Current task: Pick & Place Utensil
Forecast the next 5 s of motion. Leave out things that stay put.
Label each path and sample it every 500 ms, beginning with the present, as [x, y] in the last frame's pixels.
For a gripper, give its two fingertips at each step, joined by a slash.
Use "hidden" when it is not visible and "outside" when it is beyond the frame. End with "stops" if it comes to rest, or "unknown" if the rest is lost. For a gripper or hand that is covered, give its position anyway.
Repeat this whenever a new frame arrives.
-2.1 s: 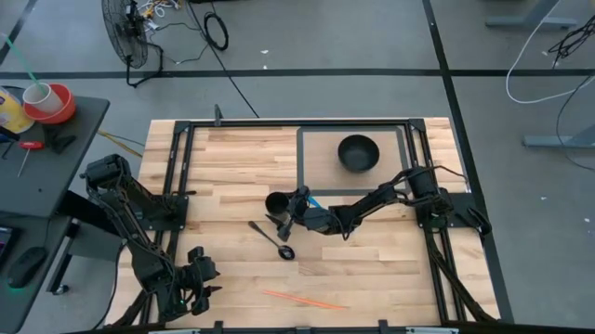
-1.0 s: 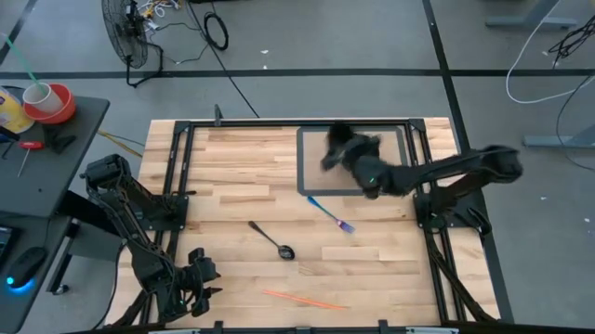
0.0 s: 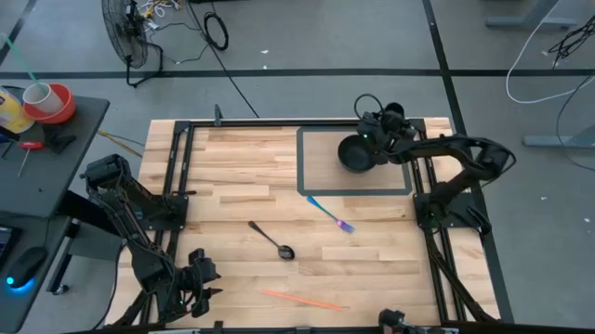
black cup: [390, 118] [389, 120] [389, 124] [392, 130] stops
robot's right gripper: [384, 108]/[401, 115] [386, 110]/[403, 117] [382, 117]/[399, 123] [386, 118]/[402, 126] [383, 119]/[404, 127] [379, 123]/[398, 130] [378, 126]/[398, 134] [378, 132]/[398, 139] [376, 132]/[396, 138] [373, 139]/[392, 143] [348, 163]/[364, 158]

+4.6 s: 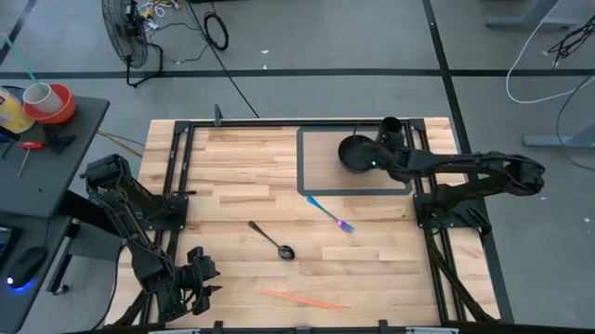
blue and purple fork: [331, 214] [331, 214] [331, 214] [331, 214] [331, 214] [331, 214] [332, 214] [336, 196] [341, 148] [358, 134] [357, 140]
robot's right gripper: [370, 142]/[389, 145] [338, 174]/[352, 167] [321, 224]/[329, 212] [322, 216]/[328, 208] [324, 217]/[329, 212] [329, 217]/[331, 214] [331, 217]/[332, 216] [327, 208]/[327, 207] [340, 147]/[341, 147] [354, 133]/[355, 133] [353, 136]/[354, 136]

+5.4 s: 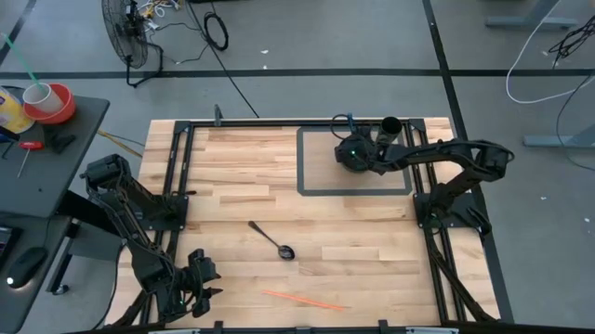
robot's right gripper: [352, 140]/[353, 140] [351, 143]/[351, 143] [349, 144]/[350, 144] [349, 144]/[350, 144] [347, 145]/[351, 144] [344, 144]/[353, 141] [321, 166]/[329, 157] [279, 219]/[285, 208] [271, 245]/[274, 236] [271, 247]/[273, 241] [278, 242]/[279, 241]

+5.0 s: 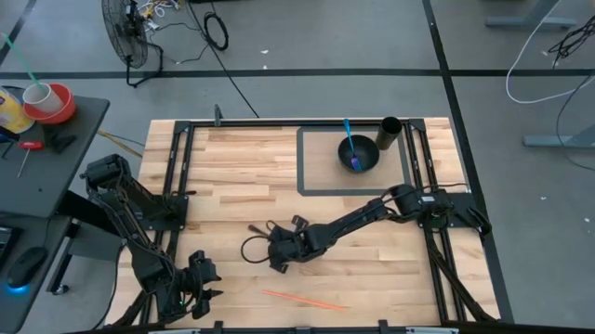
dark metal spoon: [276, 241] [323, 218] [326, 228] [328, 235] [328, 230] [330, 220] [339, 187] [348, 154] [355, 129] [354, 138] [352, 145]
robot's right gripper: [278, 242]/[279, 241] [322, 216]/[323, 215] [333, 235]/[333, 234] [331, 240]/[335, 238] [325, 233]/[329, 230] [328, 232]/[331, 230] [331, 221]/[332, 221] [348, 148]/[349, 147] [356, 122]/[358, 122] [353, 135]/[354, 135] [349, 138]/[350, 138]

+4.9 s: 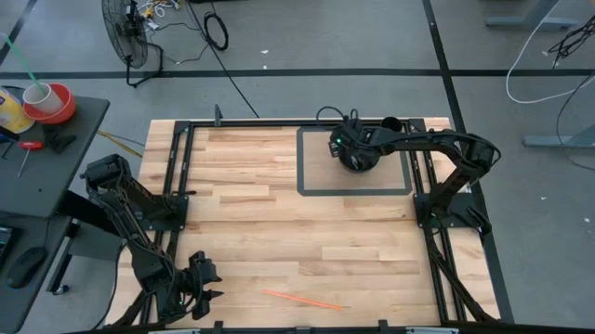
orange straw: [304, 300] [304, 300] [304, 300] [304, 300] [304, 300] [304, 300] [304, 300] [304, 300] [305, 300] [309, 300] [319, 286]
robot's right gripper: [350, 138]/[351, 137] [348, 141]/[349, 140] [348, 142]/[349, 142] [347, 143]/[349, 141] [345, 143]/[349, 142] [326, 168]/[328, 166] [294, 246]/[295, 243] [294, 299]/[293, 295] [315, 312]/[312, 304] [317, 301]/[316, 296] [316, 285]/[315, 283]

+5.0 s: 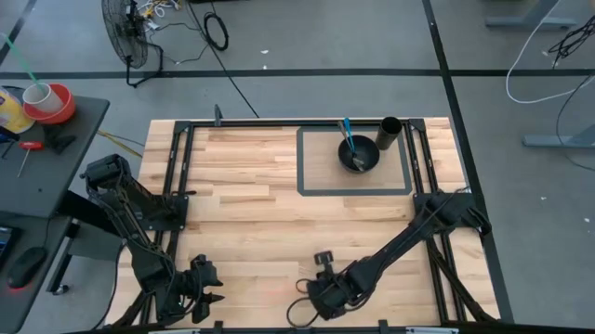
orange straw: [319, 286] [341, 221] [369, 170] [398, 119] [396, 87] [401, 83] [403, 87] [398, 92] [397, 98] [391, 109] [383, 120]
robot's right gripper: [316, 285]/[315, 283] [329, 218]/[330, 217] [364, 159]/[365, 159] [389, 130]/[389, 130] [392, 113]/[392, 113] [392, 104]/[393, 104] [395, 105]/[395, 105] [390, 109]/[390, 109] [390, 117]/[390, 117] stops

